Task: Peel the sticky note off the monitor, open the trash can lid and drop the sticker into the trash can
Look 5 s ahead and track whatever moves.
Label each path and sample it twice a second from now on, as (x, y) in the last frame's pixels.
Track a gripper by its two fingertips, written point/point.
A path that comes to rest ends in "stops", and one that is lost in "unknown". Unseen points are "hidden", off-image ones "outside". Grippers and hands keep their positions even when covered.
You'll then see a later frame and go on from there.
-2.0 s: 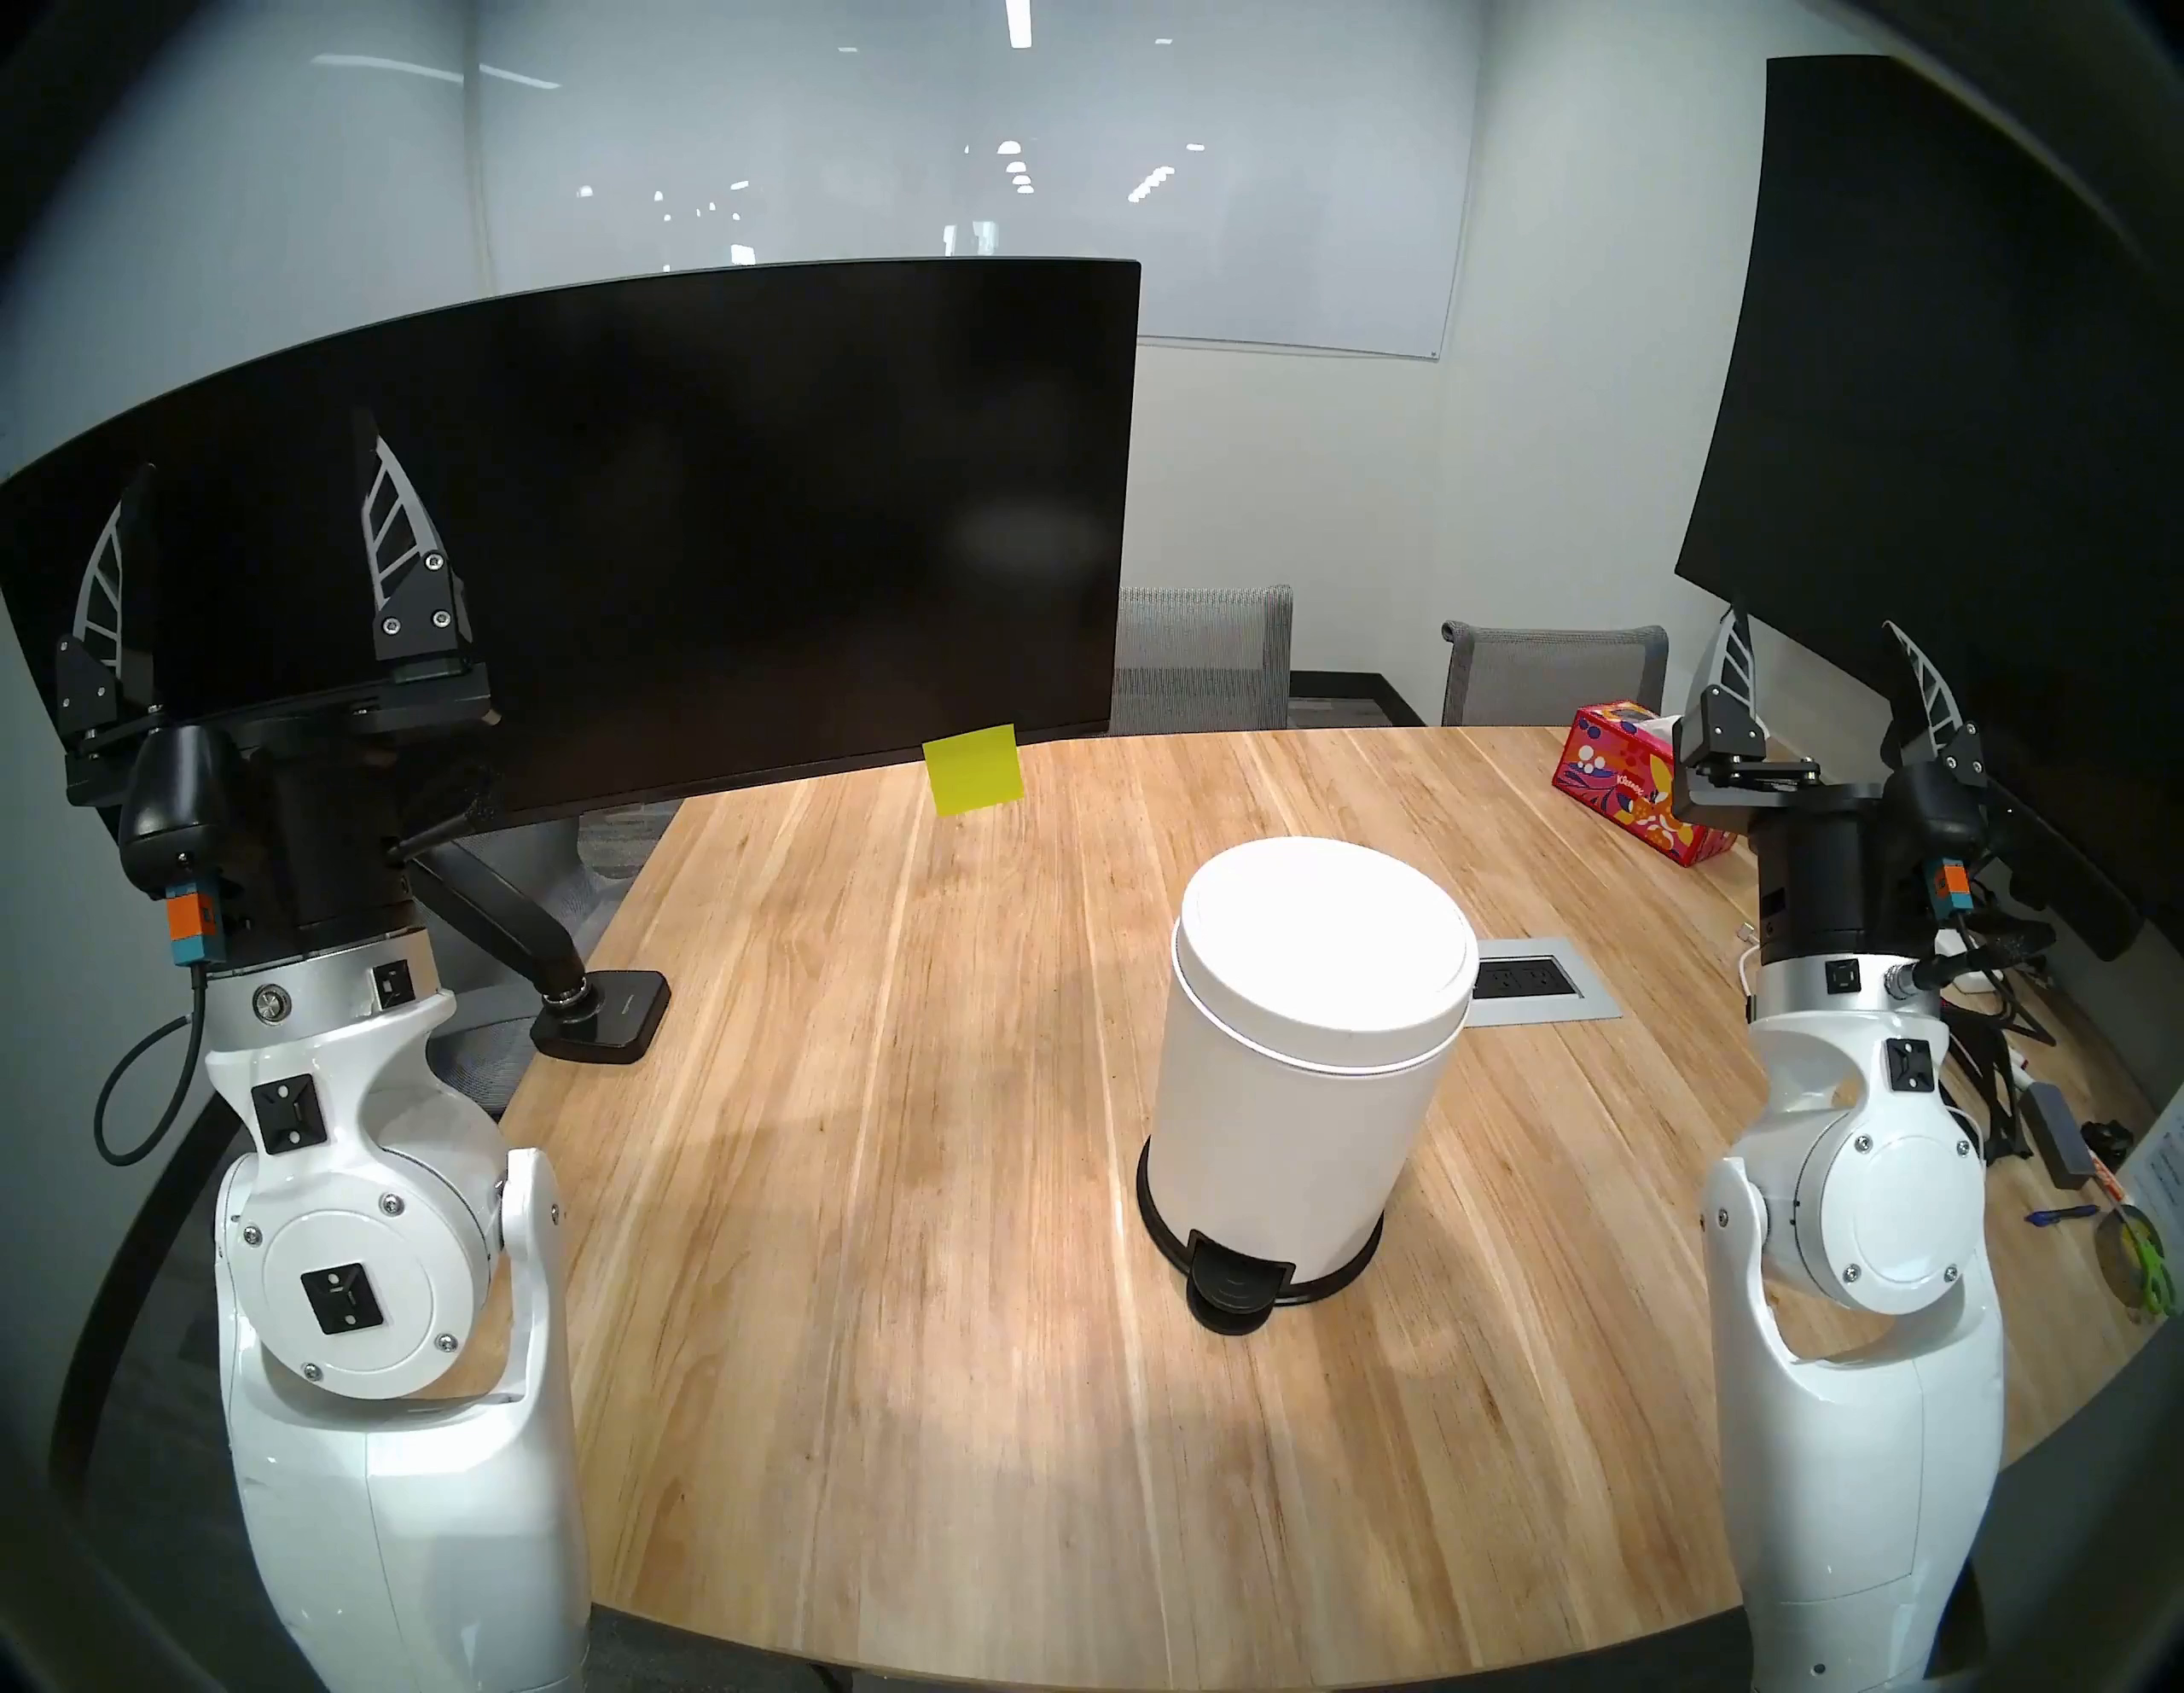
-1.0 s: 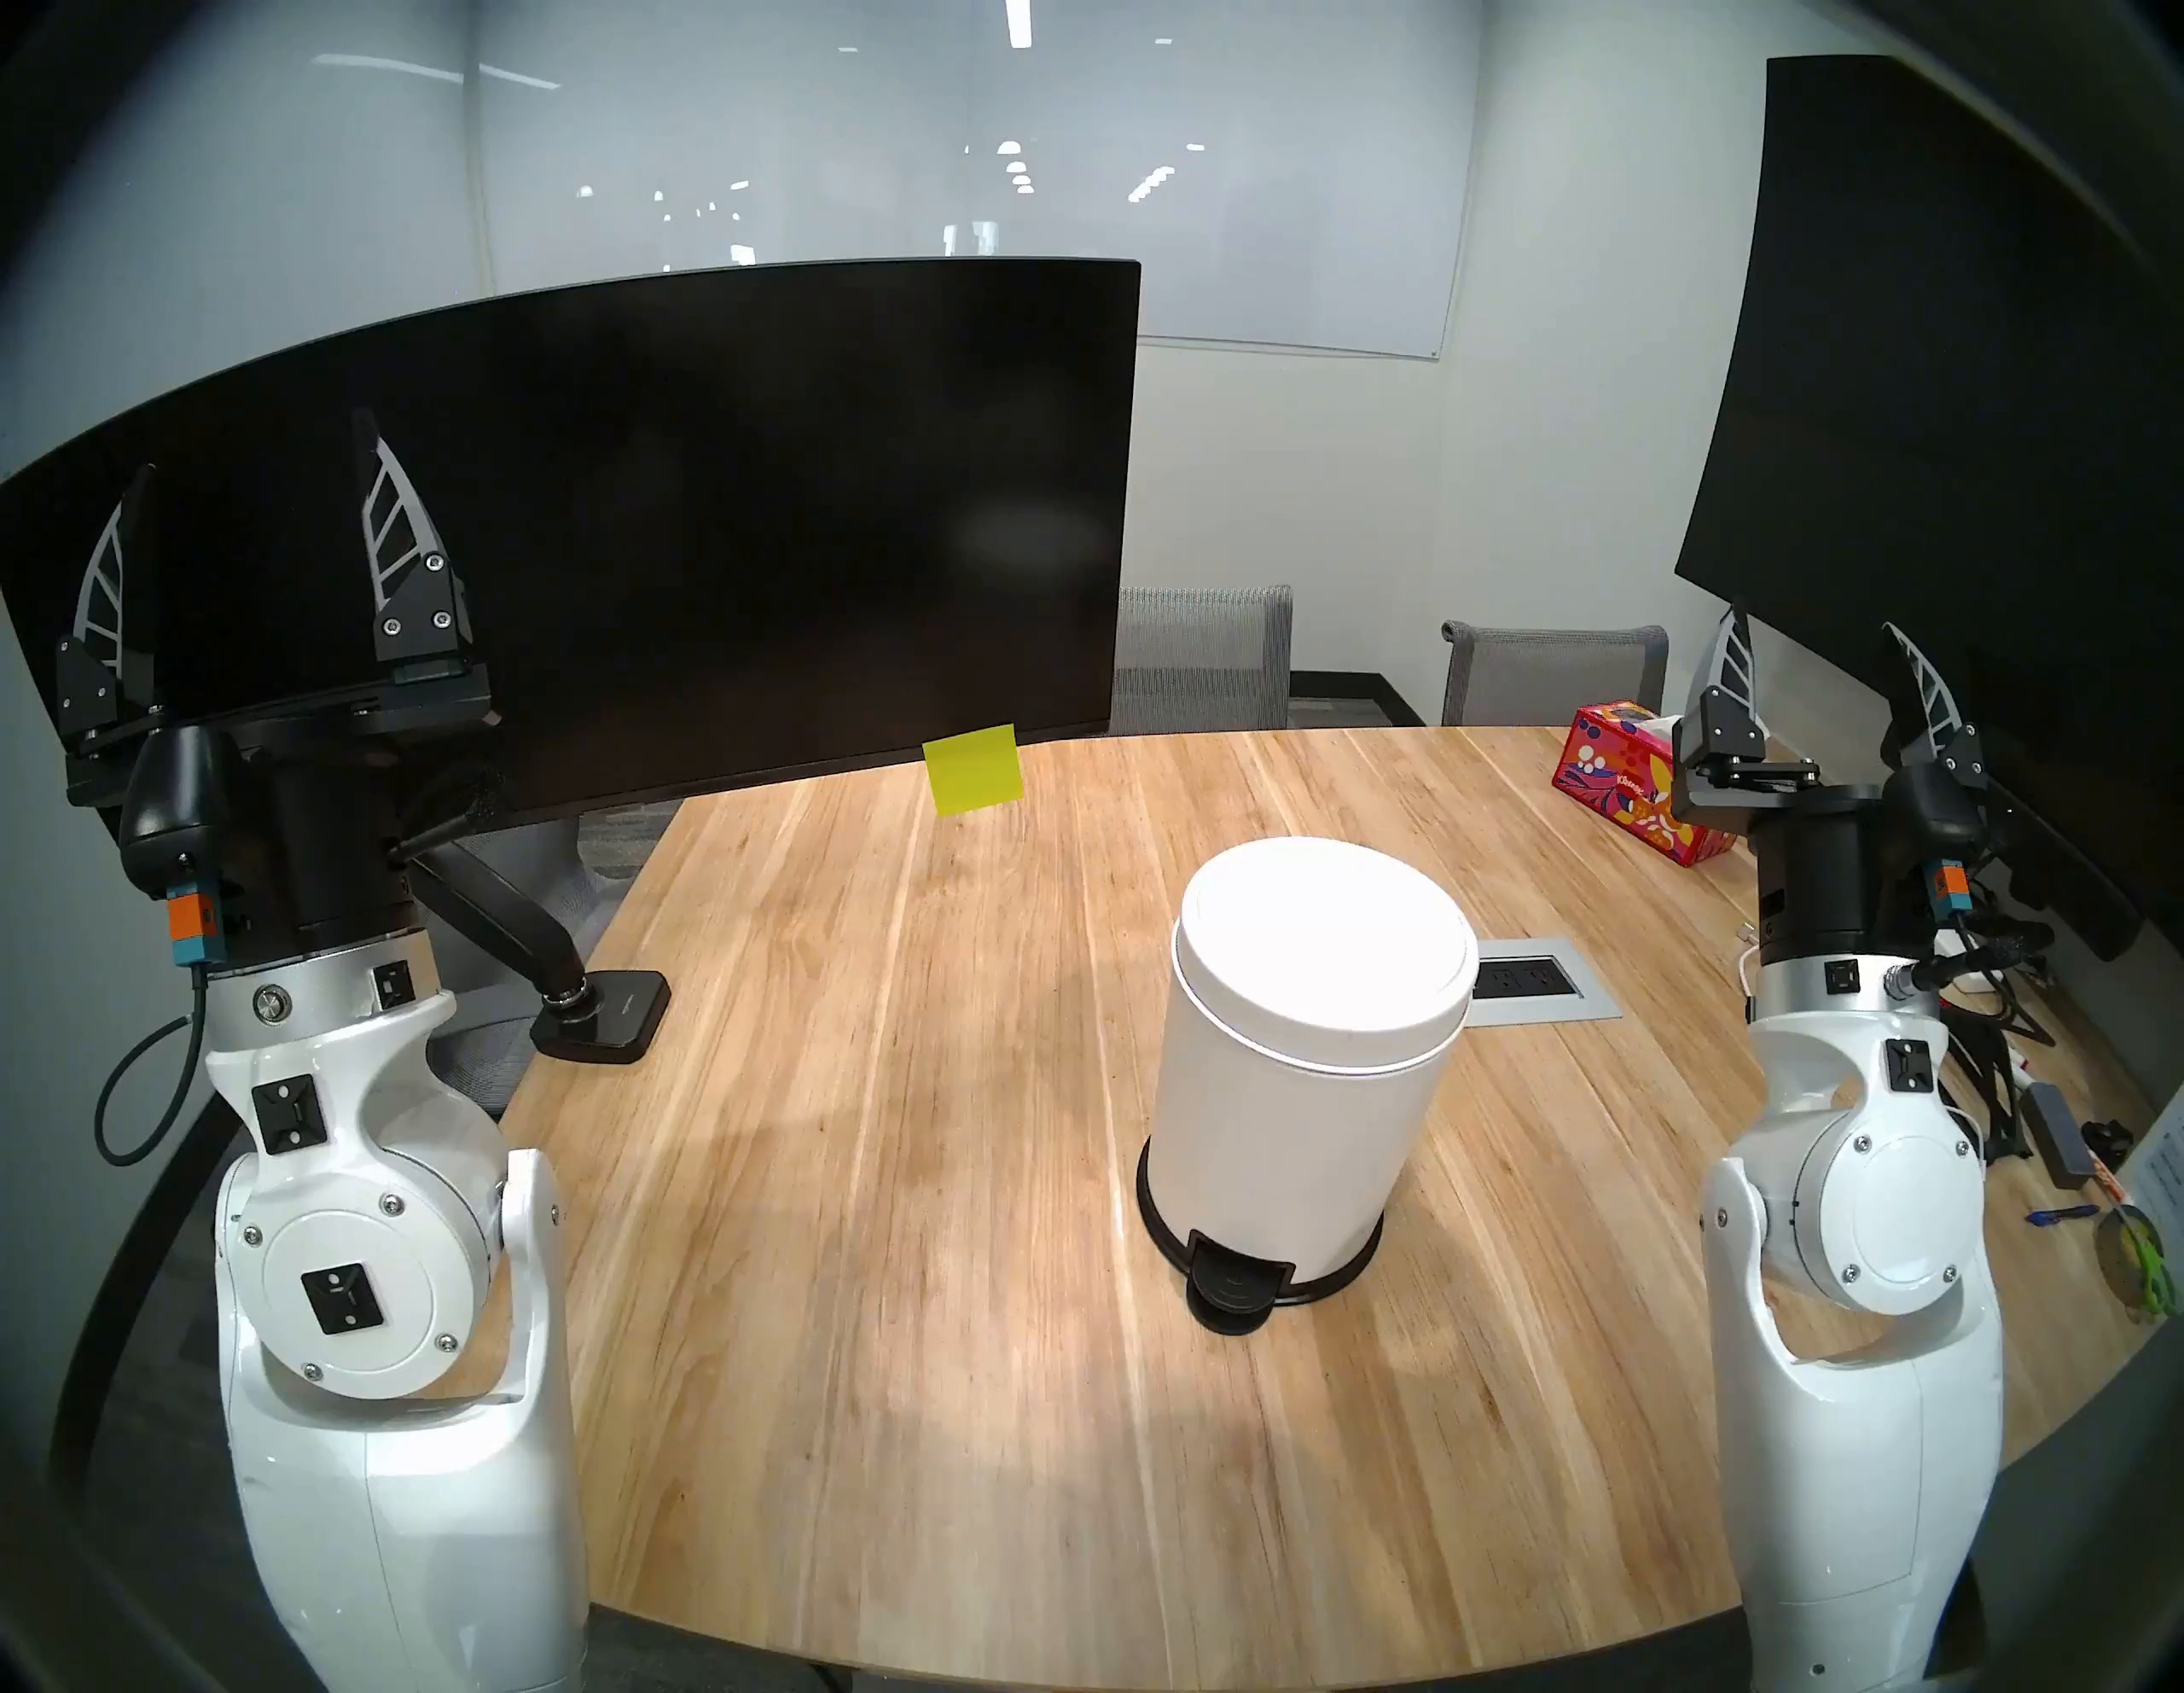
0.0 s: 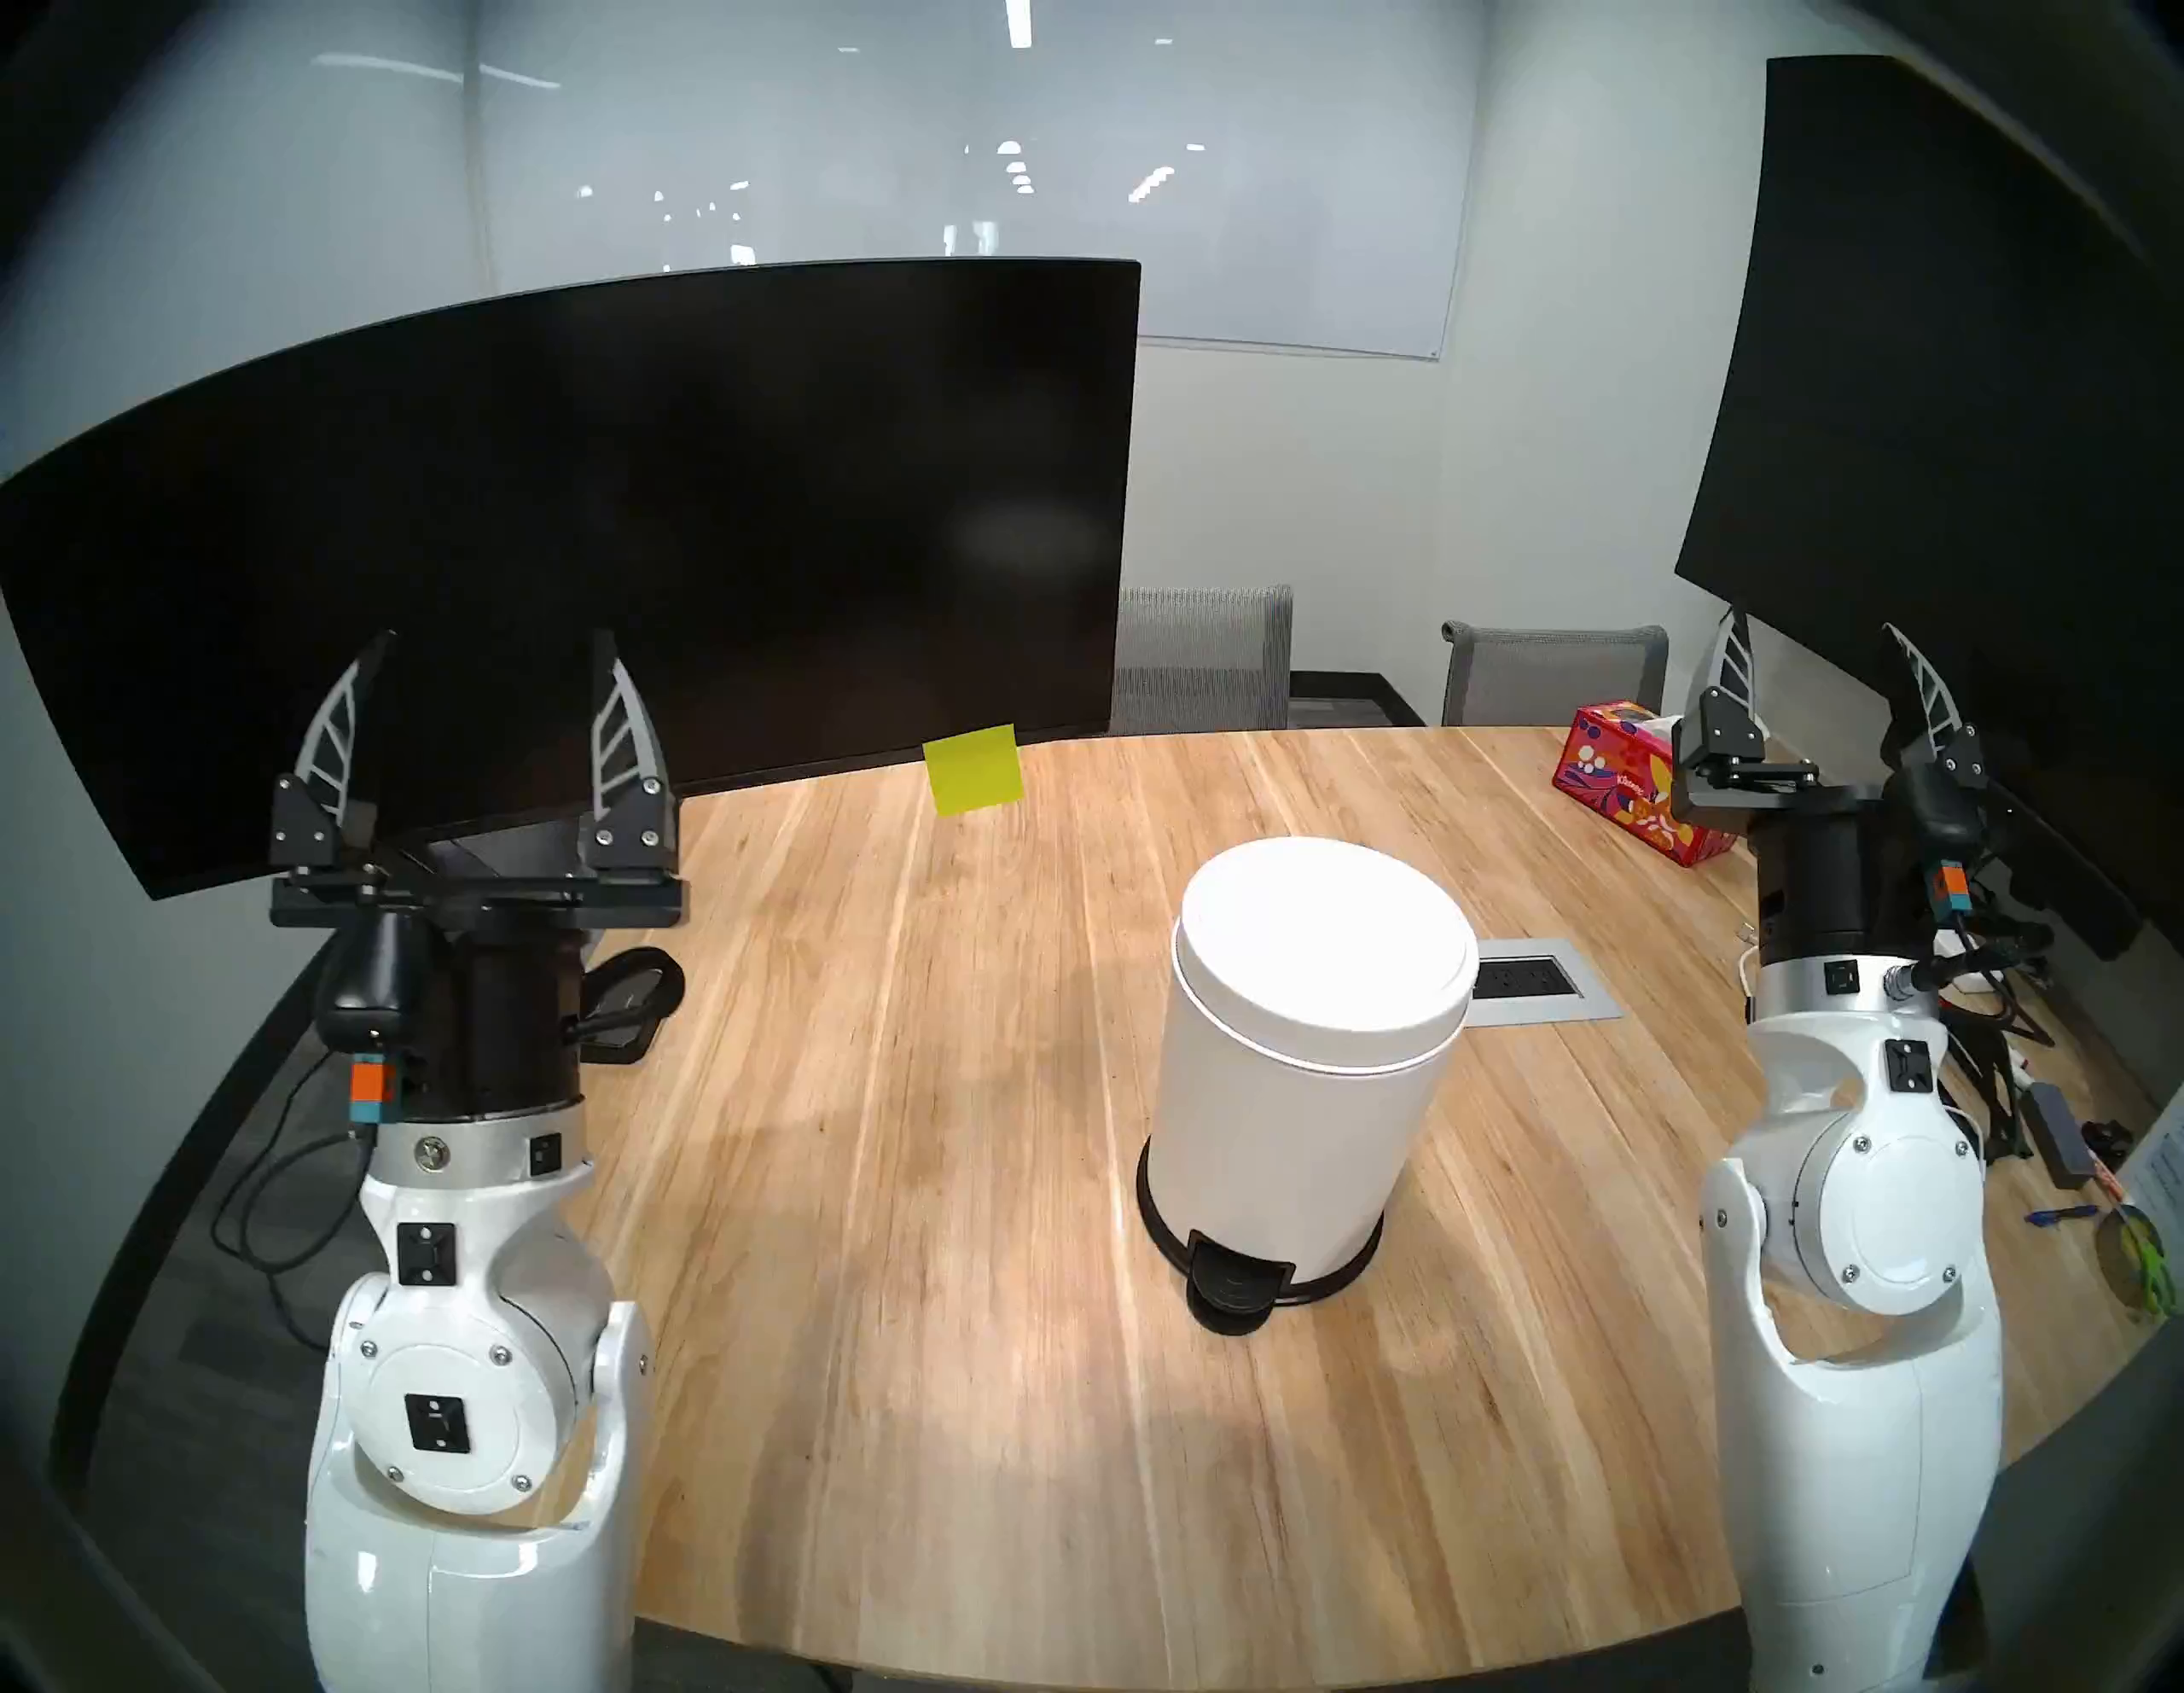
robot's left gripper: (403, 641)/(607, 644) (614, 780)/(791, 798) (711, 856)/(860, 866) (792, 851)/(918, 854) (829, 819)/(942, 821) (862, 807)/(963, 807) (881, 799)/(971, 789) (915, 796)/(999, 785) (891, 776)/(974, 770) (927, 766)/(1011, 765) (939, 792)/(1023, 792)

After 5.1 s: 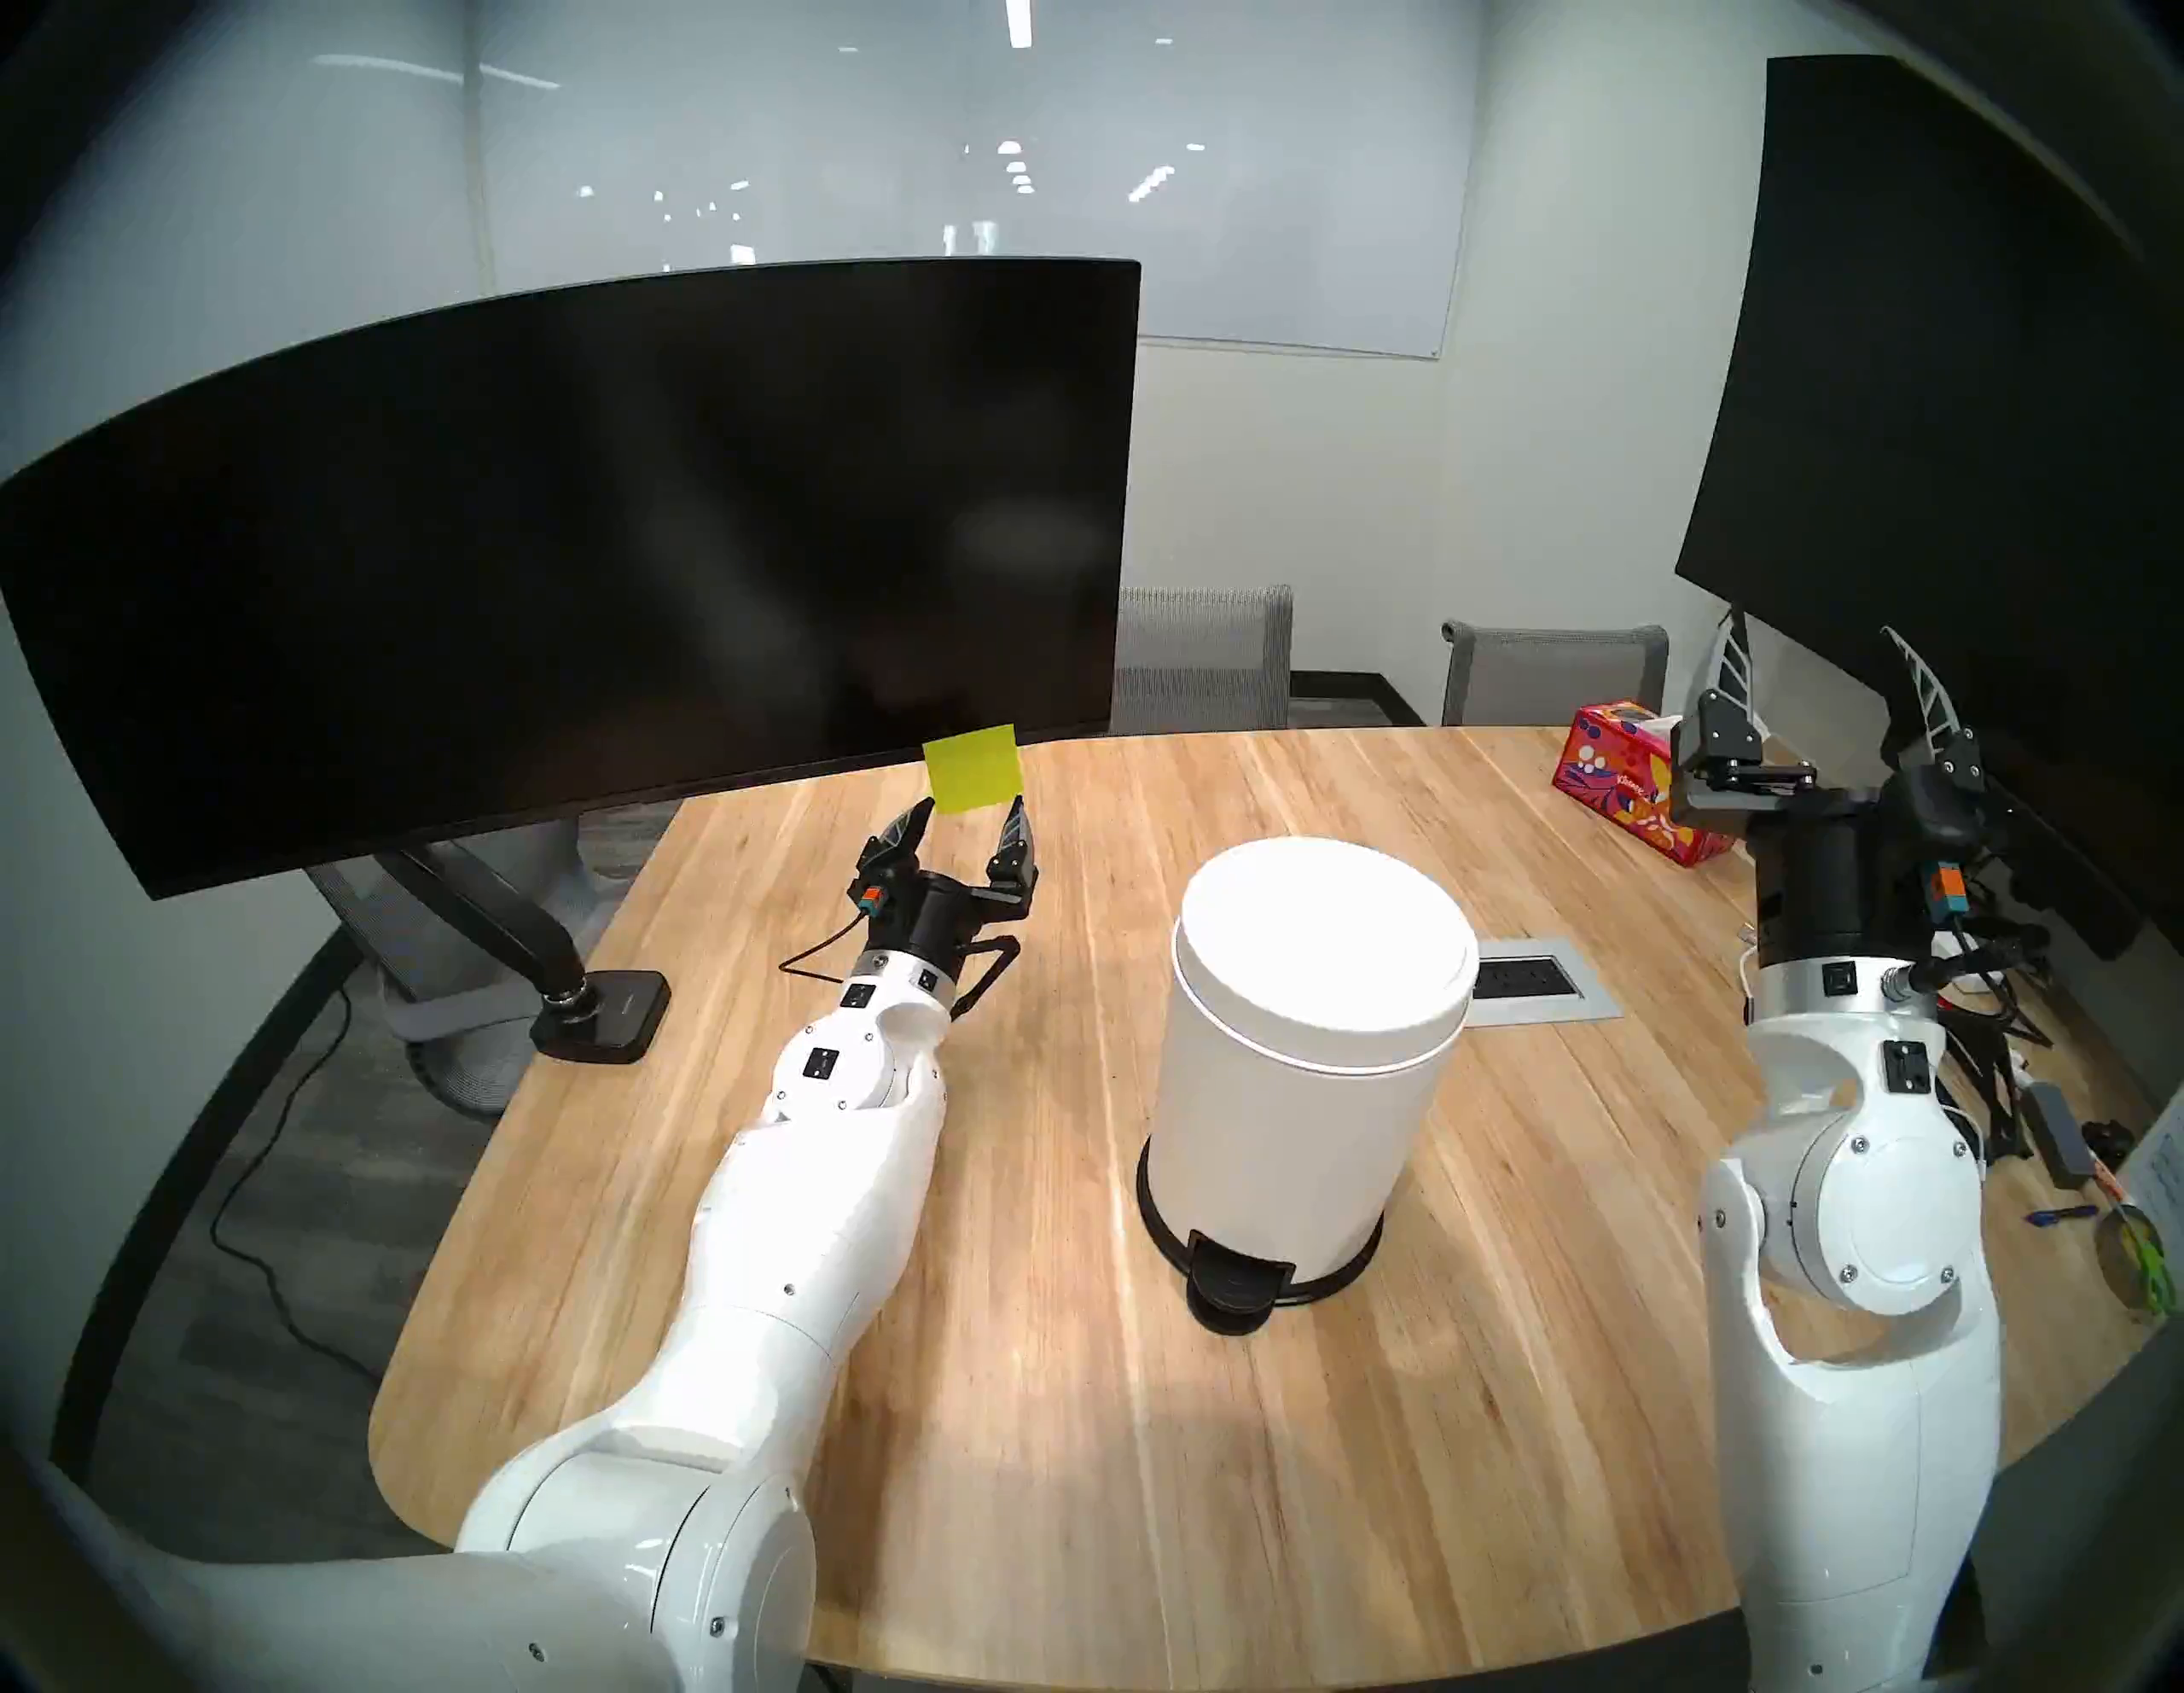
yellow sticky note: (973, 771) (973, 771) (975, 768) (966, 767) (949, 764) (936, 776) (908, 786) (842, 765) (768, 761) (739, 764) (743, 770)
robot's left gripper: (934, 793)/(1018, 793) (930, 784)/(1013, 784) (943, 774)/(1027, 774) (961, 770)/(988, 770) (964, 768)/(967, 768) (939, 792)/(943, 792) (921, 794)/(925, 795) (845, 771)/(850, 771) (790, 771)/(795, 771) (722, 766)/(727, 767) (740, 778)/(745, 778)
robot's right gripper: (1886, 636)/(1742, 614) (1886, 636)/(1741, 614) (1886, 636)/(1741, 614) (1886, 636)/(1741, 614) (1886, 636)/(1741, 614) (1885, 636)/(1741, 615) (1883, 639)/(1739, 618) (1882, 642)/(1737, 620) (1881, 641)/(1737, 620) (1889, 633)/(1740, 614) (1891, 677)/(1736, 674)

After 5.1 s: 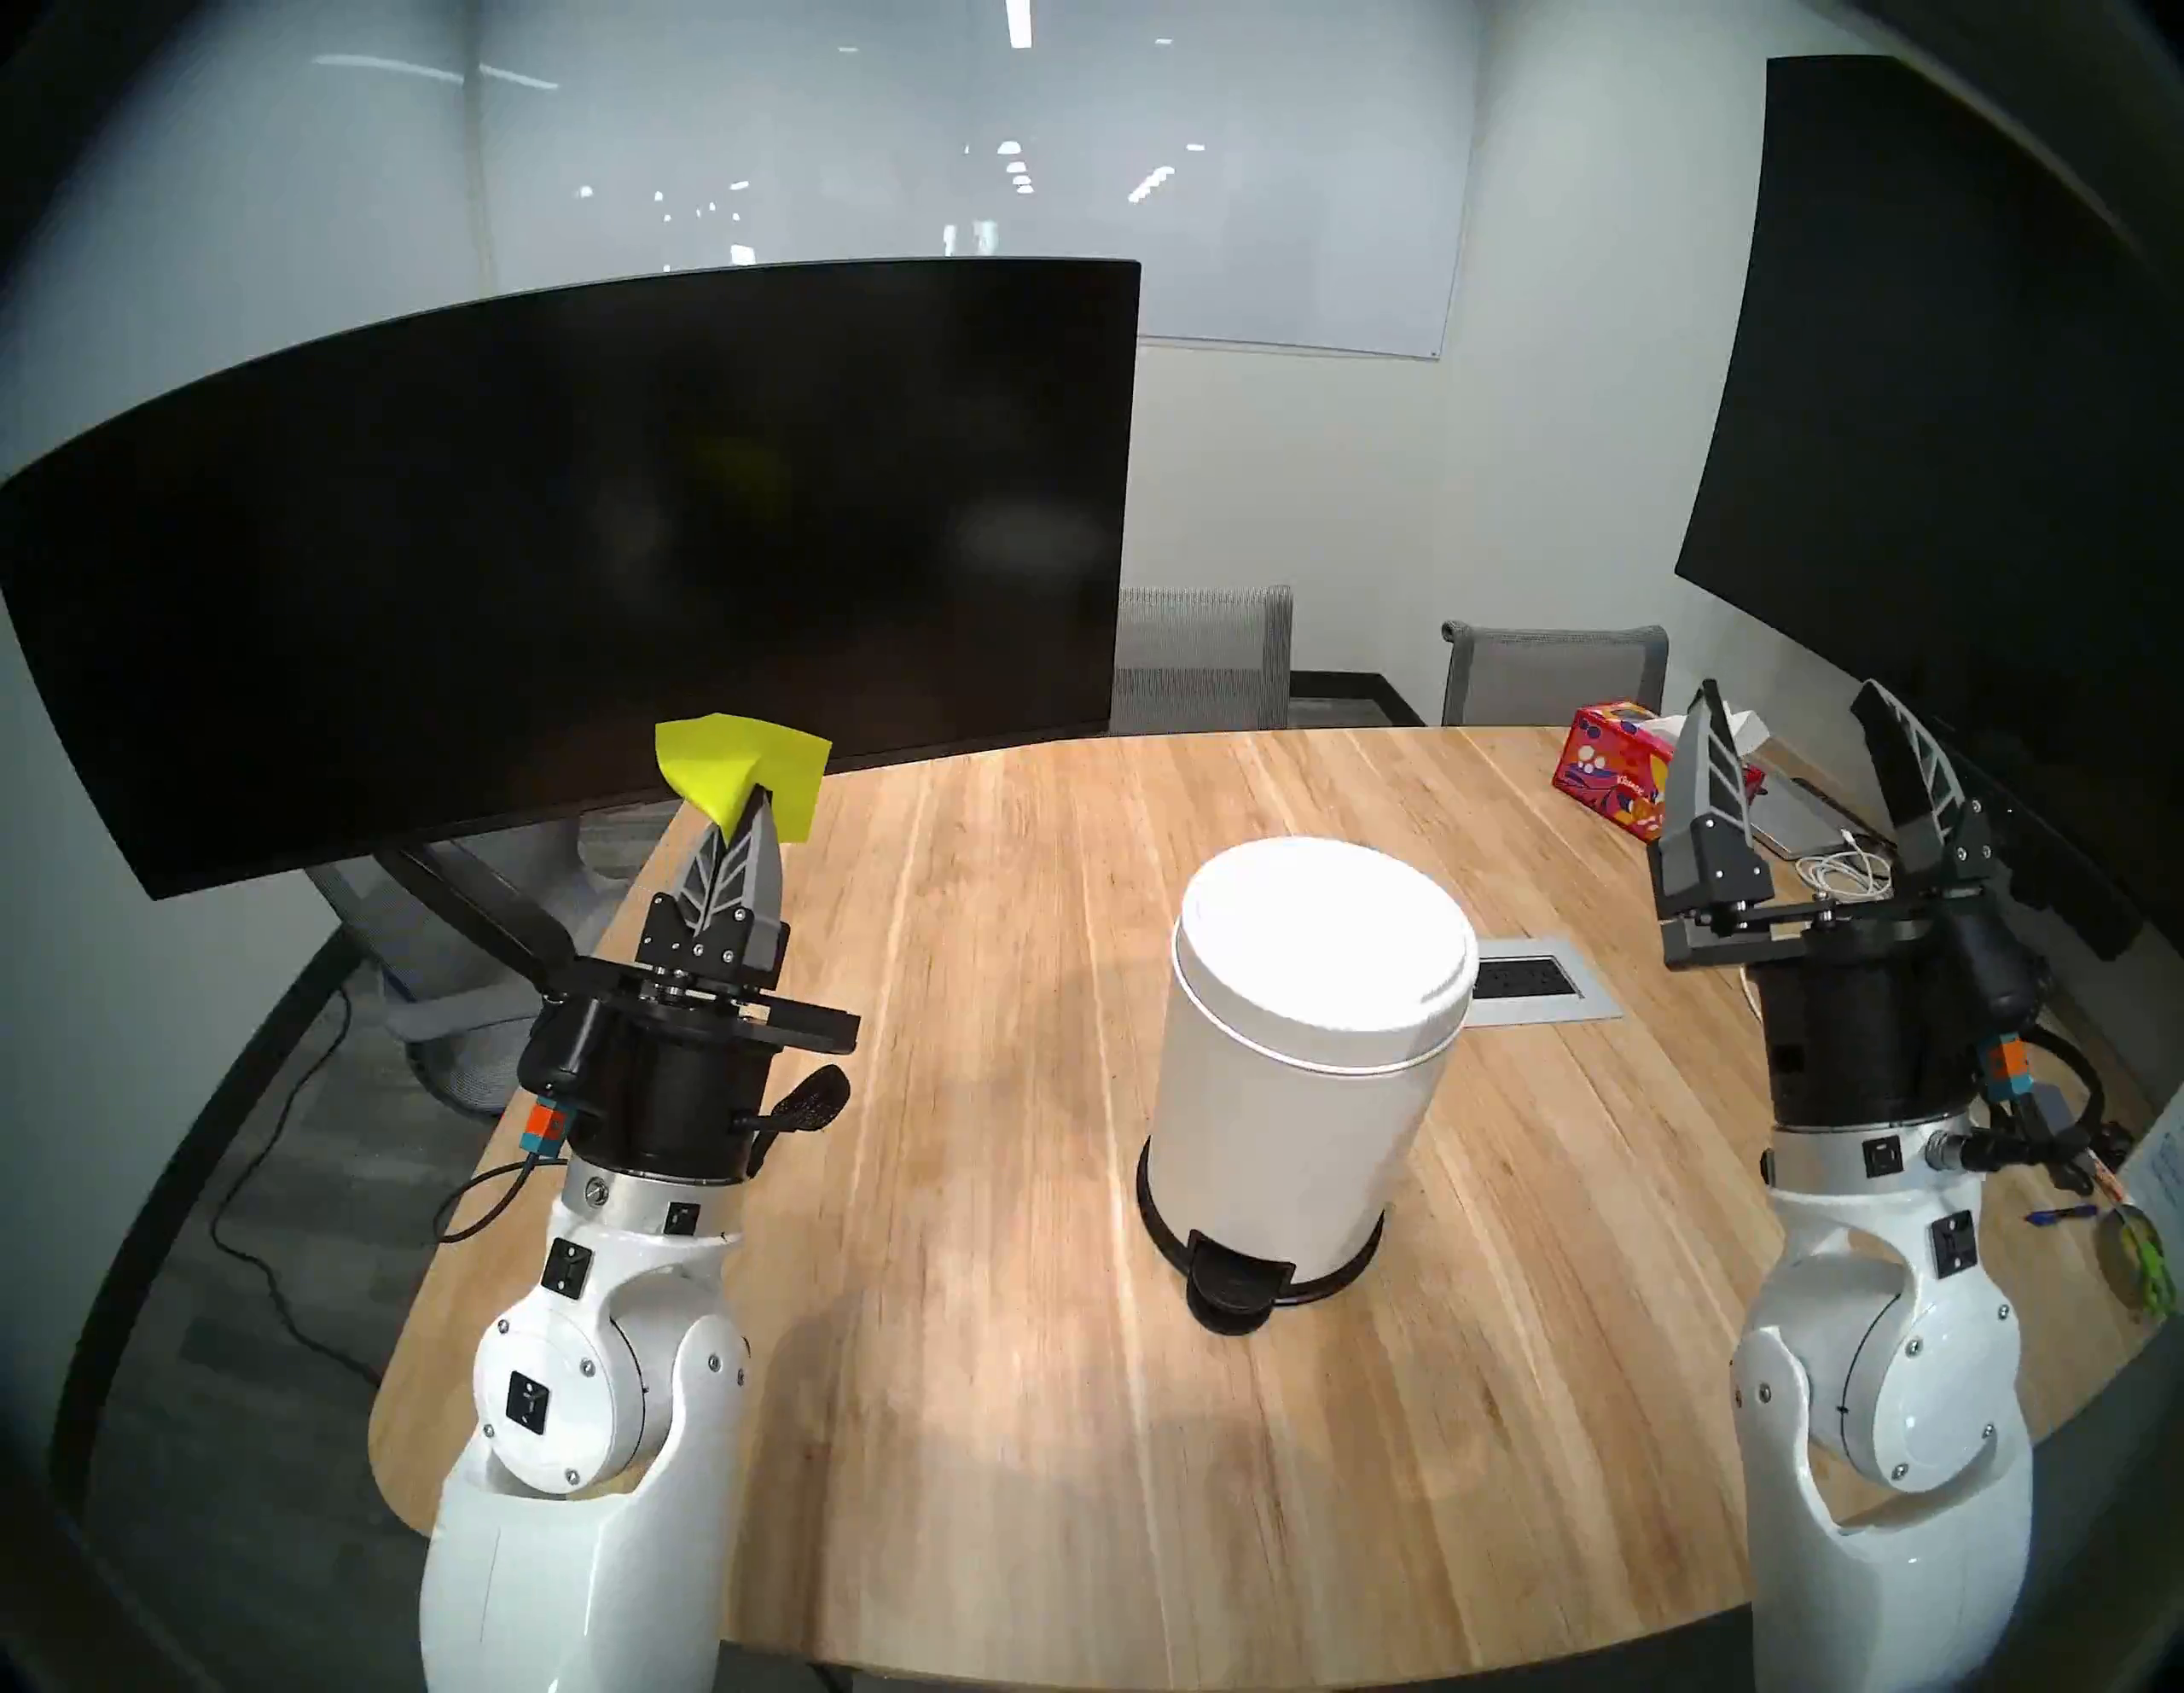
yellow sticky note: (744, 771) (747, 778) (738, 769) (751, 764) (774, 753) (778, 743) (764, 749) (750, 743) (736, 733) (731, 731) (717, 739)
robot's left gripper: (754, 788)/(759, 789) (752, 793)/(757, 793) (741, 783)/(746, 784) (758, 780)/(763, 780) (781, 769)/(786, 769) (782, 758)/(787, 759) (767, 769)/(772, 769) (740, 755)/(745, 756) (736, 747)/(740, 748) (738, 746)/(743, 746) (722, 757)/(727, 757)
robot's right gripper: (1867, 690)/(1709, 694) (1683, 813)/(1524, 867) (1525, 987)/(1375, 1098) (1425, 1188)/(1338, 1290) (1423, 1356)/(1419, 1363) (1462, 1382)/(1458, 1389) (1397, 1402)/(1393, 1407) (1307, 1356)/(1304, 1361) (1257, 1340)/(1254, 1344) (1235, 1283)/(1232, 1287) (1231, 1268)/(1228, 1272)

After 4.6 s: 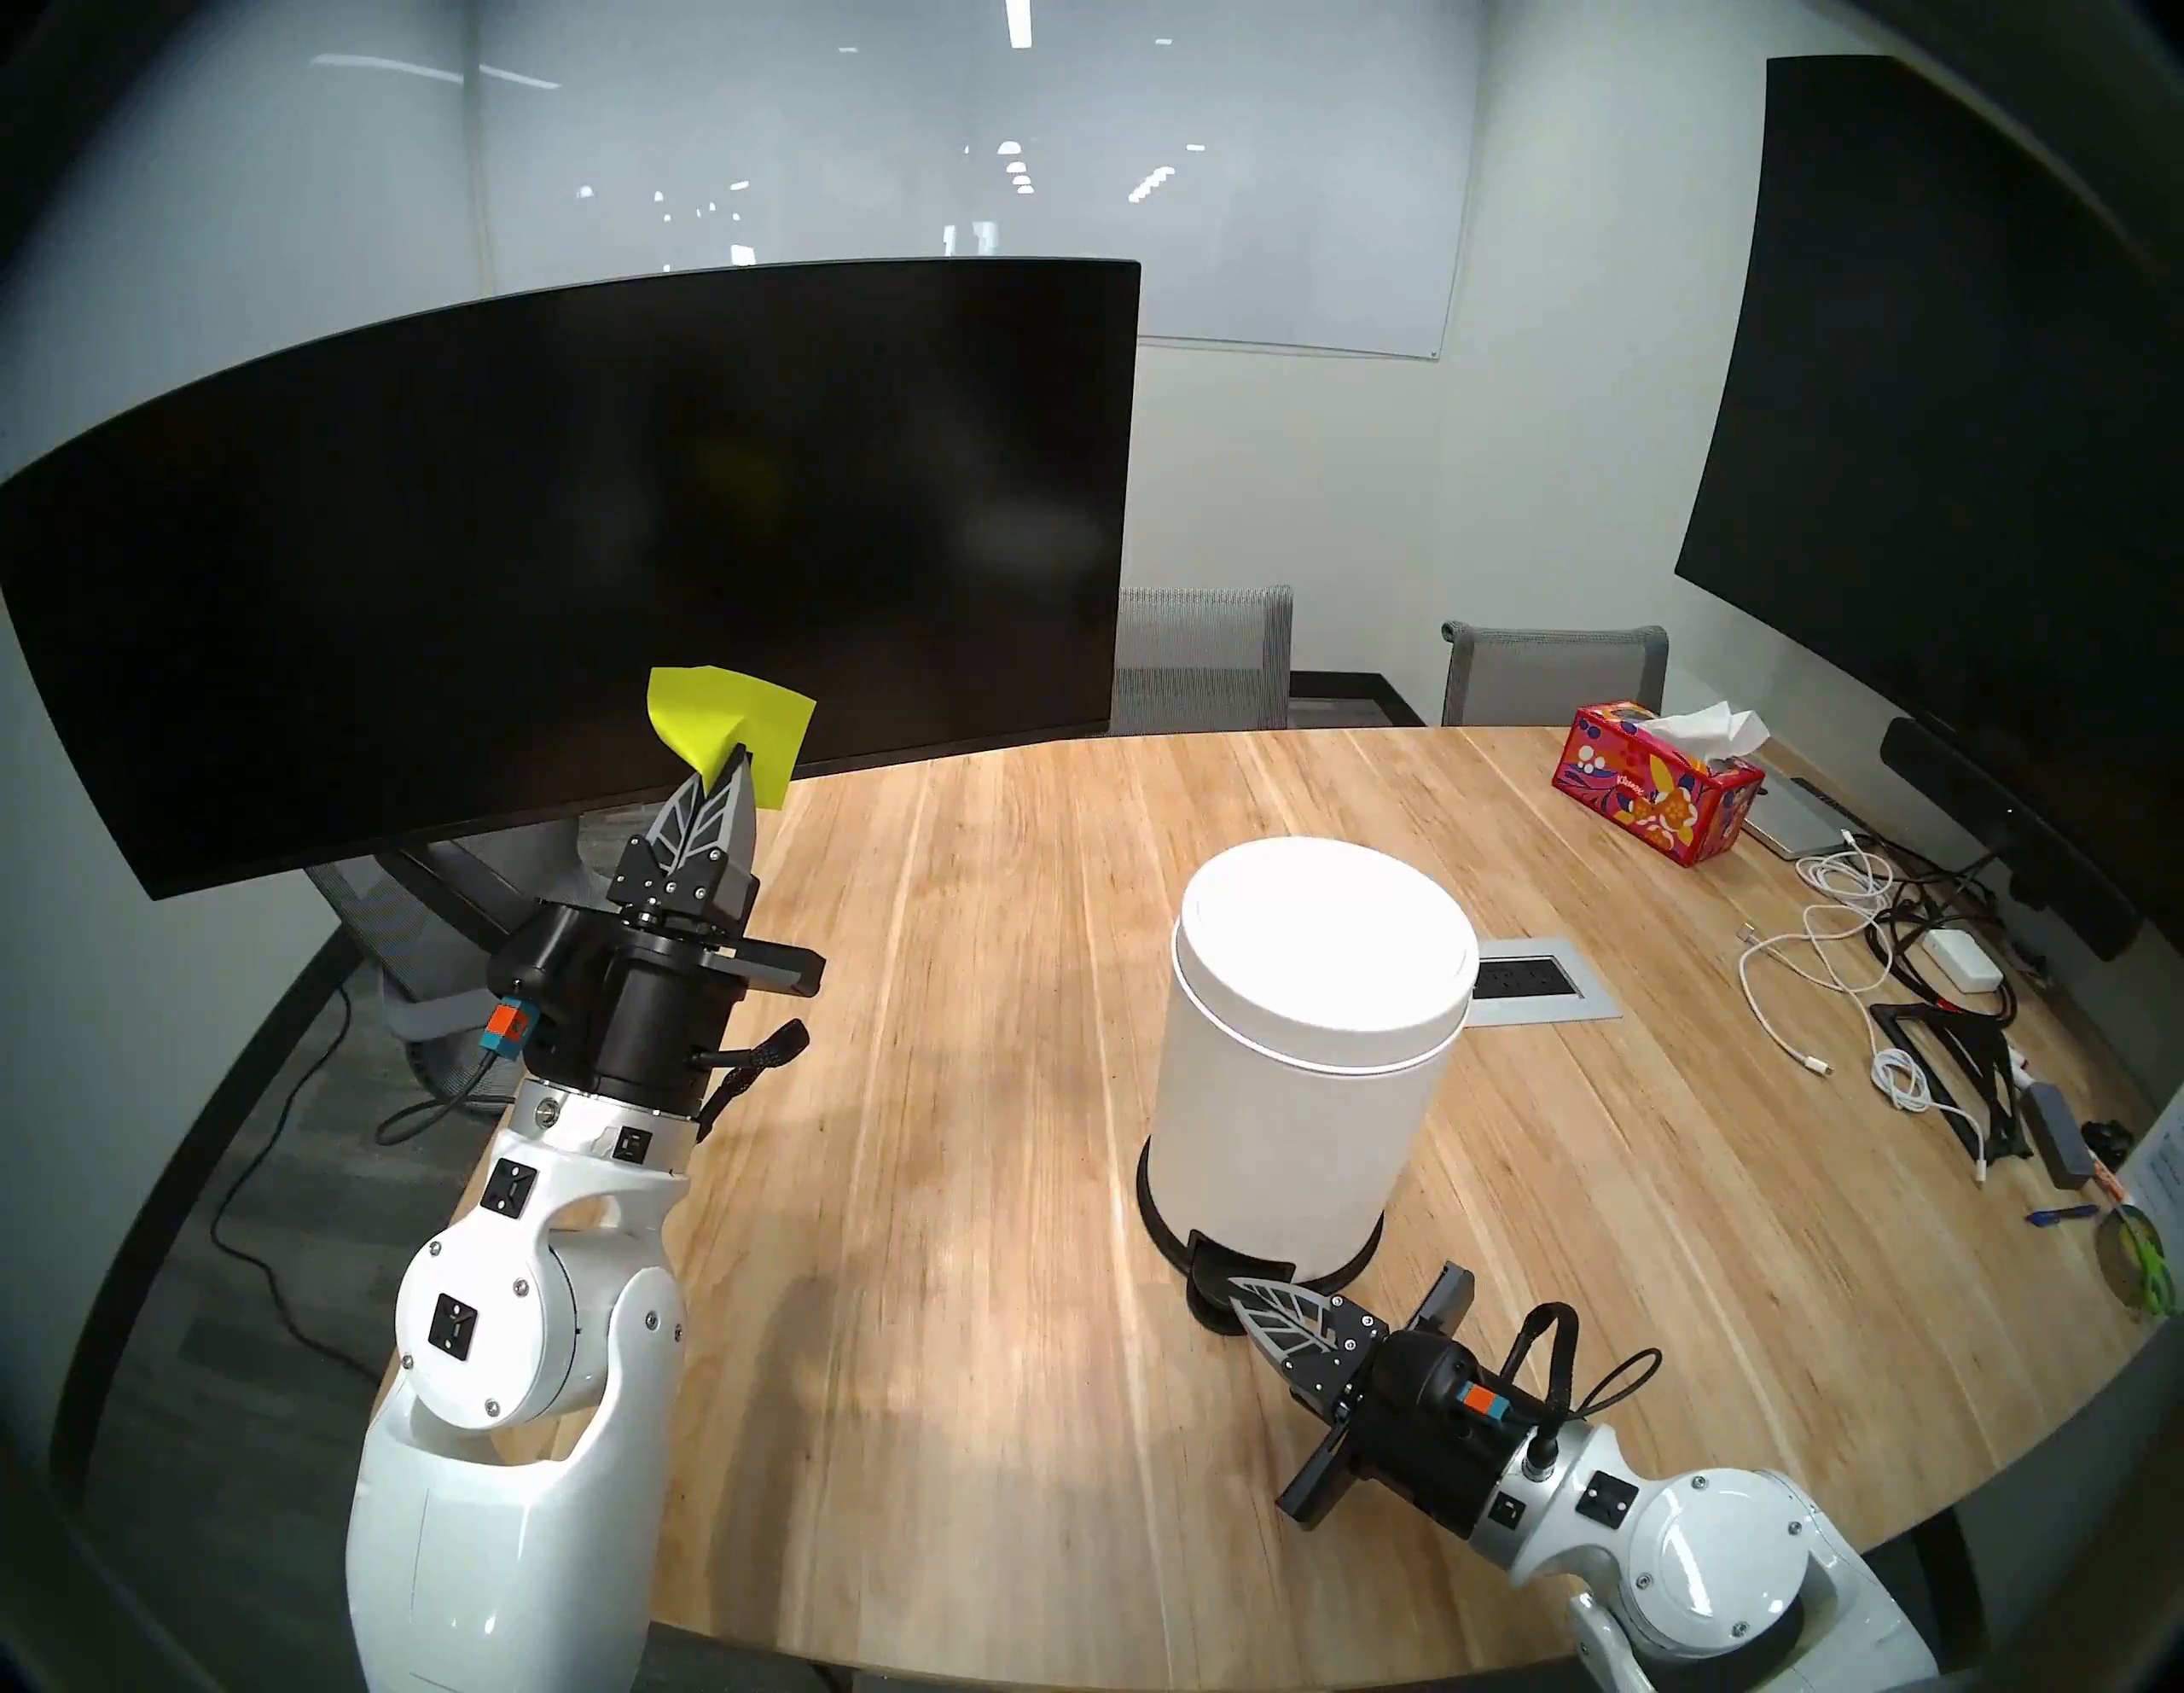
yellow sticky note: (730, 731) (713, 741) (706, 739) (704, 735) (715, 728) (698, 723) (691, 710) (736, 685) (865, 687) (1049, 737) (1222, 793)
white trash can lid: (1324, 946) (1324, 946) (1324, 946) (1324, 946) (1324, 946) (1324, 946) (1324, 946) (1360, 806) (1374, 744) stops
robot's left gripper: (735, 747)/(739, 748) (720, 757)/(725, 758) (712, 758)/(717, 759) (713, 752)/(719, 752) (728, 748)/(733, 748) (703, 740)/(708, 740) (697, 728)/(702, 729) (746, 699)/(751, 700) (858, 704)/(863, 706) (1089, 773)/(1094, 777) (1212, 810)/(1216, 814)

